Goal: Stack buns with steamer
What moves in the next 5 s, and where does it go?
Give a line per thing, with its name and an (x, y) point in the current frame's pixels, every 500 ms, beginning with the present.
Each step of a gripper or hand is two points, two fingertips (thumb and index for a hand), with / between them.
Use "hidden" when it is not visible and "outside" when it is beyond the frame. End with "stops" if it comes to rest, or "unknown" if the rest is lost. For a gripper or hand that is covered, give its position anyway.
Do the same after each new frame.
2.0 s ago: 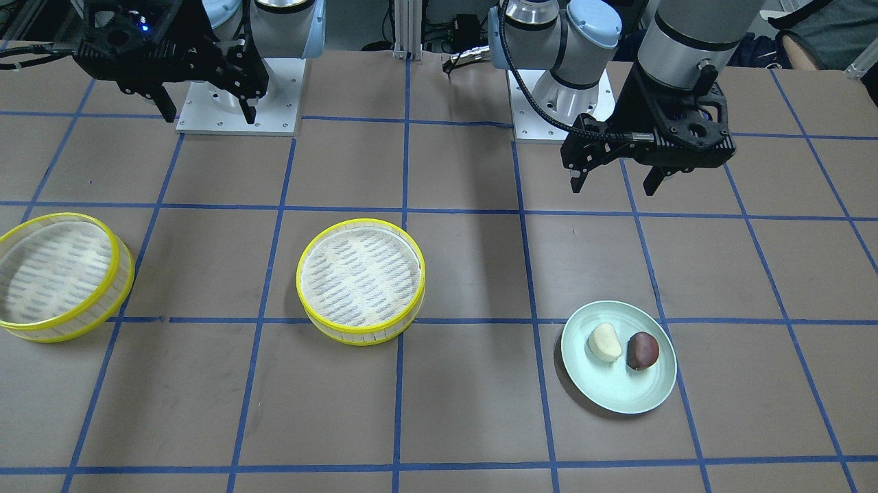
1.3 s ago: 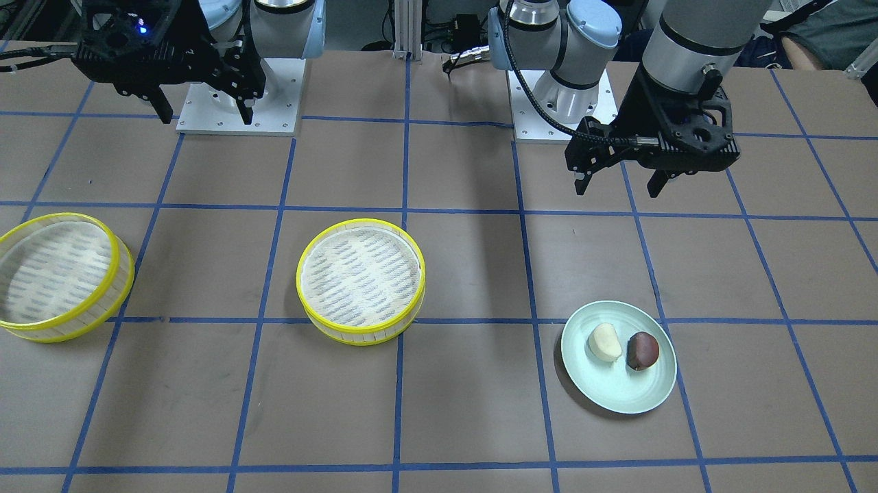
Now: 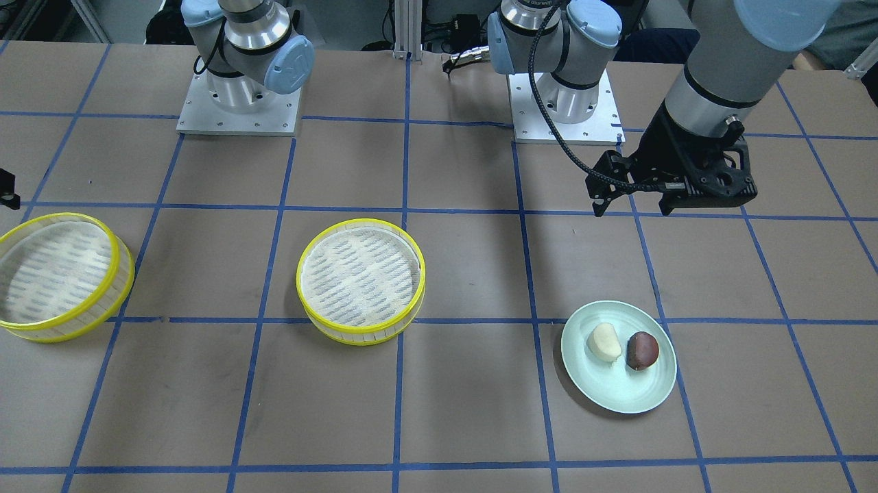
yellow-rimmed steamer tray: (58, 277) (58, 277) (58, 277) (57, 274) (55, 260) (72, 250) (108, 244) (143, 238) (167, 236) (181, 240) (220, 244)
robot's left gripper: (658, 213)/(598, 215) (662, 285)/(608, 293) (637, 333)/(593, 349) (622, 345)/(584, 360) (606, 349)/(595, 353) (601, 349)/(594, 351) (495, 318)/(490, 320) (404, 277)/(399, 278) (391, 261)/(386, 261) (396, 268)/(378, 268) (418, 274)/(368, 272)
robot's right gripper: (17, 204)/outside outside outside outside outside outside (56, 234)/(50, 234) (89, 224)/(83, 224) (95, 222)/(89, 222) (114, 222)/(109, 221) (145, 222)/(139, 221)

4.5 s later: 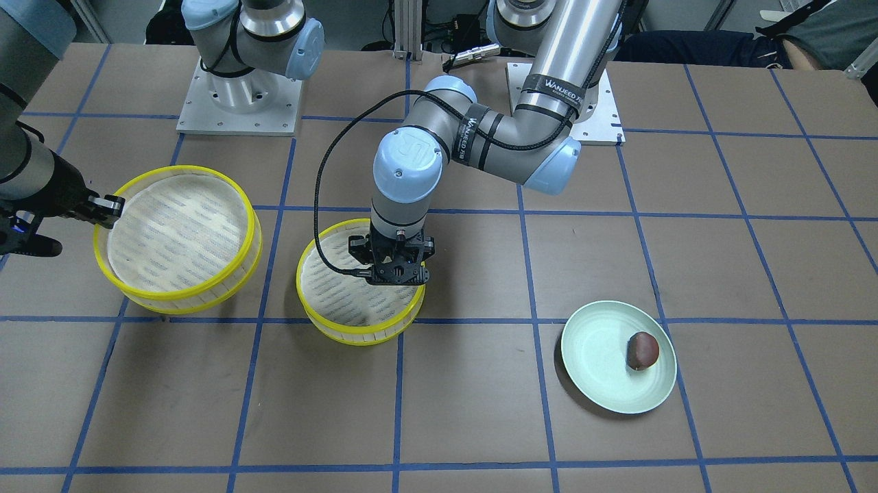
yellow-rimmed steamer tray: (178, 240) (218, 243) (257, 247) (292, 252) (323, 258) (353, 264) (355, 263) stops
robot's left gripper: (394, 268)/(380, 268) (415, 273)/(366, 270) (472, 301)/(416, 301) (578, 322)/(520, 322) (649, 336)/(592, 328) (673, 356)/(619, 344) (680, 378)/(627, 361) (671, 379)/(620, 361) (655, 369)/(620, 356) (641, 367)/(633, 365) (614, 357)/(607, 357)
robot's right gripper: (112, 222)/(107, 221) (143, 222)/(138, 221) (178, 223)/(173, 221) (247, 229)/(242, 228) (284, 241)/(279, 239) (293, 243)/(289, 242) (295, 243)/(291, 242) (296, 242)/(291, 241) (299, 242)/(295, 241) (303, 242)/(297, 241) (316, 248)/(272, 238)

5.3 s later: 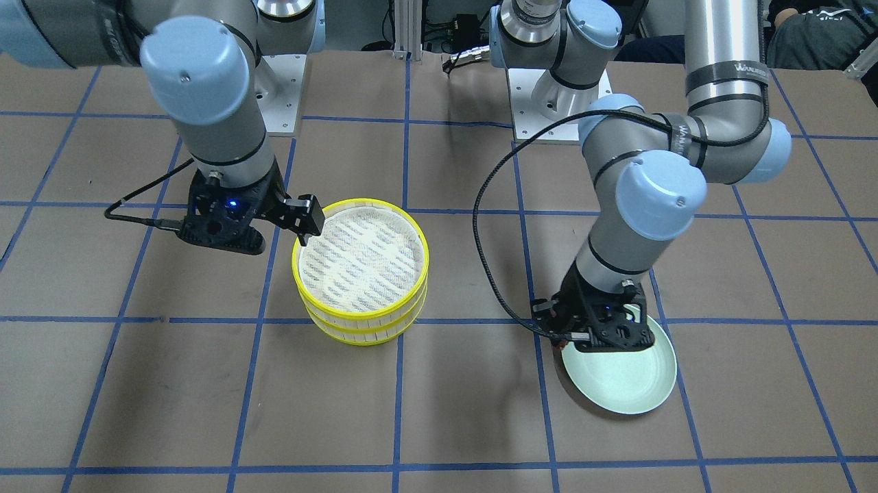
brown bun: (565, 336) (498, 310) (430, 285) (396, 274) stops
human hand on the right: outside outside outside outside (746, 55)/(753, 66) (744, 56)/(751, 66) (740, 57)/(746, 66) (731, 55)/(728, 65) outside outside outside
robot's left gripper: (561, 340)/(555, 340) (445, 291)/(439, 292) (406, 268)/(400, 268) (402, 259)/(380, 261) (422, 254)/(368, 255) (466, 266)/(408, 262) (535, 250)/(473, 250) (629, 216)/(562, 216) (682, 198)/(615, 199) (683, 190)/(617, 191) (681, 183)/(614, 186)
robot's right gripper: (304, 238)/(243, 228) (258, 201)/(186, 192) (211, 191)/(134, 182) (196, 189)/(116, 183) (199, 186)/(120, 181) (207, 188)/(130, 185) (210, 189)/(133, 186) (219, 187)/(143, 186) (230, 182)/(155, 184) (219, 171)/(142, 172) (217, 169)/(139, 170)

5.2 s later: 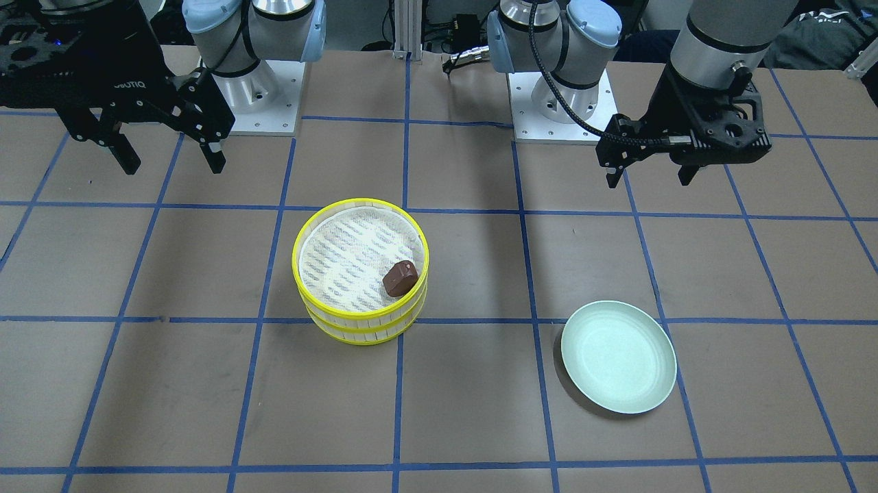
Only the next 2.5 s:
robot's right gripper: (218, 171)/(140, 172) (215, 173)/(137, 173) (214, 163)/(138, 161) (212, 157)/(136, 153) stops

